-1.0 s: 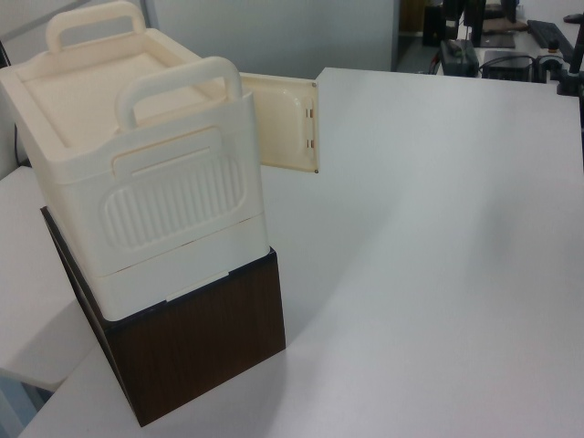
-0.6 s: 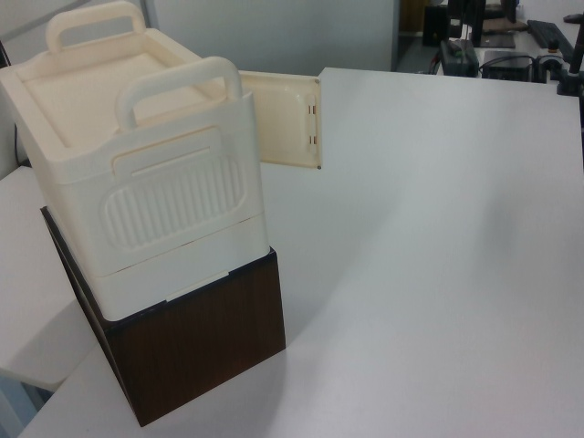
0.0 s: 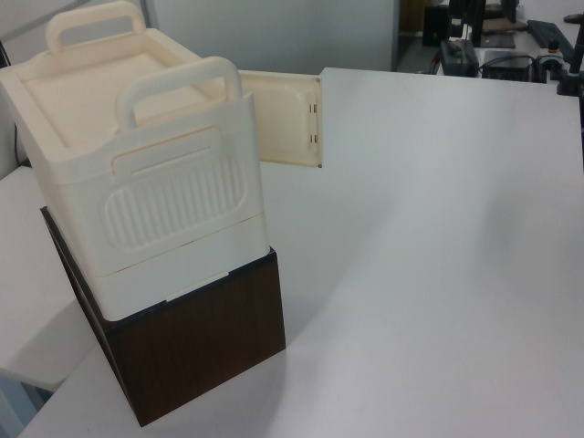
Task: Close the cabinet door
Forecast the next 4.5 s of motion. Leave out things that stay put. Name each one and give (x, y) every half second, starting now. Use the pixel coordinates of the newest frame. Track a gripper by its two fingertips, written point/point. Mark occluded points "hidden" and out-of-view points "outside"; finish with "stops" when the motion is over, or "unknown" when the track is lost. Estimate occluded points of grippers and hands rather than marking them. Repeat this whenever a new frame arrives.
cream plastic cabinet door: (250, 116) (250, 115) (251, 114) (251, 113) (250, 116) (226, 134) hidden hidden hidden hidden
gripper: (473, 23)/(460, 36) (463, 36)/(458, 42) (422, 55)/(422, 55) (361, 66)/(363, 68) (299, 97)/(303, 103) (285, 119)/(288, 124) (264, 151)/(266, 156) (257, 150)/(259, 154) (332, 122)/(334, 125) (412, 82)/(411, 86)

